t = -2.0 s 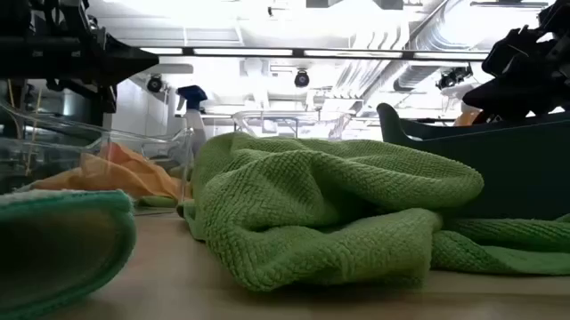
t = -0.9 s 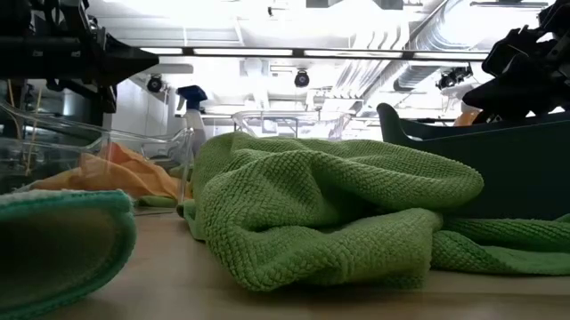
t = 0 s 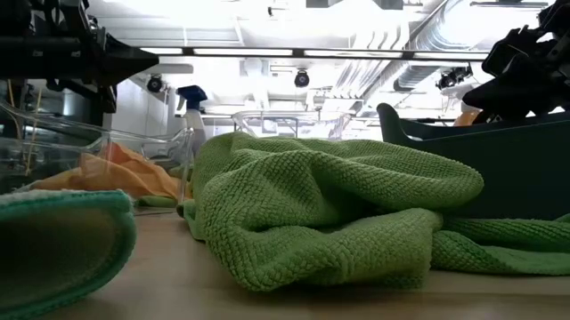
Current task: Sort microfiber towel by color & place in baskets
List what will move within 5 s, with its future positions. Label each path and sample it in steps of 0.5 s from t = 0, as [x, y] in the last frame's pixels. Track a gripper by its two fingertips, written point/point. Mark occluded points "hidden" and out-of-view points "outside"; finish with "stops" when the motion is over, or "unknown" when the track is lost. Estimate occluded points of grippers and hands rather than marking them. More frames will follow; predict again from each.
right gripper: [463, 99]/[465, 100] [463, 99]/[465, 100] [463, 99]/[465, 100] [463, 99]/[465, 100] [432, 71]/[438, 85] outside outside [425, 101]/[402, 94] [447, 161]/[418, 158] [434, 165]/[421, 163] [426, 139]/[421, 137]

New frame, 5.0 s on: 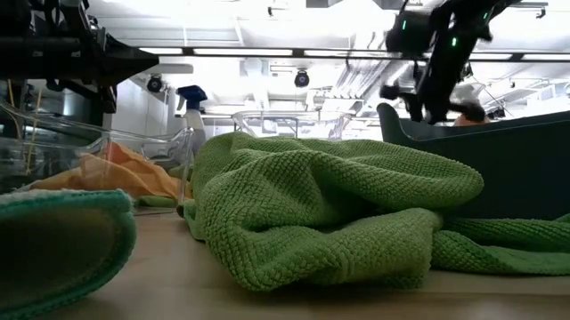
orange microfiber towel: hidden [383, 92] [372, 37] [354, 30] [305, 60] [295, 106] [297, 128] [301, 130] hidden hidden hidden
right gripper: [428, 148]/[424, 147] [387, 9]/[383, 9] outside outside outside [298, 42]/[296, 41] [306, 88]/[303, 86] [300, 110]/[297, 108] [298, 150]/[296, 148] [298, 150]/[292, 147] [299, 116]/[294, 113]

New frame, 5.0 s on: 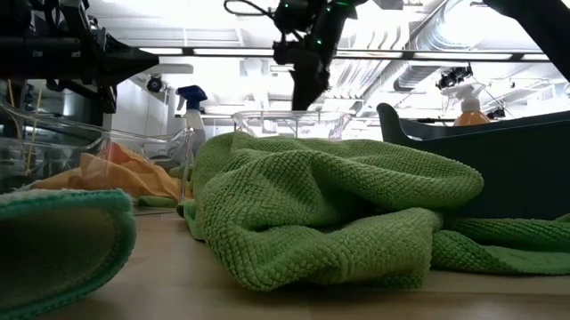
left gripper: [159, 60]/[157, 60] [159, 60]/[157, 60] [159, 60]/[157, 60] [159, 60]/[157, 60] [159, 60]/[157, 60] [157, 41]/[155, 42] [180, 18]/[178, 19] [127, 83]/[139, 84] [119, 131]/[132, 133] [125, 154]/[134, 156] [132, 142]/[136, 141]
right gripper: [299, 116]/[294, 113] [311, 150]/[305, 147] [295, 119]/[292, 116] [321, 63]/[318, 60] [385, 18]/[383, 16] [381, 10]/[379, 9] [383, 11]/[381, 9] [398, 27]/[396, 25] [401, 32]/[398, 29] stops

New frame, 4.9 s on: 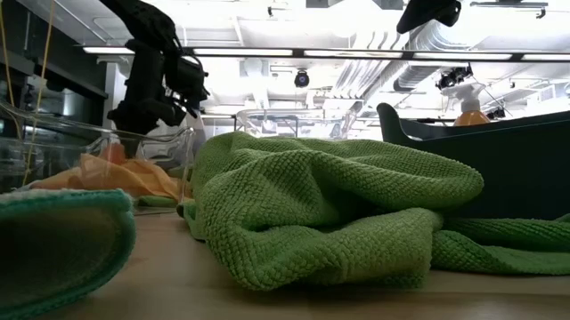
orange microfiber towel: [114, 179] [145, 140] [228, 27] [283, 71] [304, 100] [285, 112] [287, 126] hidden hidden hidden hidden
left gripper: [128, 157]/[132, 157] [149, 78]/[152, 77] outside [304, 13]/[305, 15] [289, 39]/[291, 39] [273, 61]/[276, 60] [301, 89]/[304, 87] [303, 143]/[307, 142] [299, 165]/[309, 163] outside outside
right gripper: [401, 32]/[398, 29] [395, 31]/[393, 28] [371, 5]/[370, 4] outside outside outside outside outside outside outside outside

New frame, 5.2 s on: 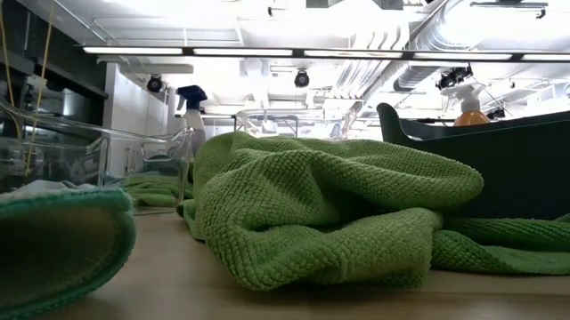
orange microfiber towel: hidden hidden hidden hidden hidden hidden hidden [298, 21] [296, 15] [293, 7] [310, 51]
teal-edged cleaning cloth: [59, 249] [59, 249] [59, 249] [59, 248] [59, 245] [69, 242] [67, 244] stops

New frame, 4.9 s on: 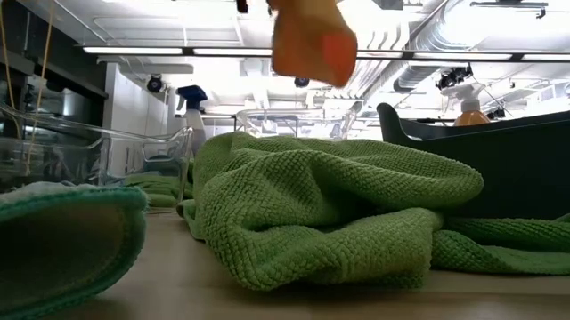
orange microfiber towel: [313, 41] [301, 89] [298, 122] [301, 140] stops
left gripper: outside [301, 64]/[305, 62] [296, 95]/[300, 94] [292, 143]/[296, 142] [295, 144]/[302, 143] outside outside outside outside outside outside

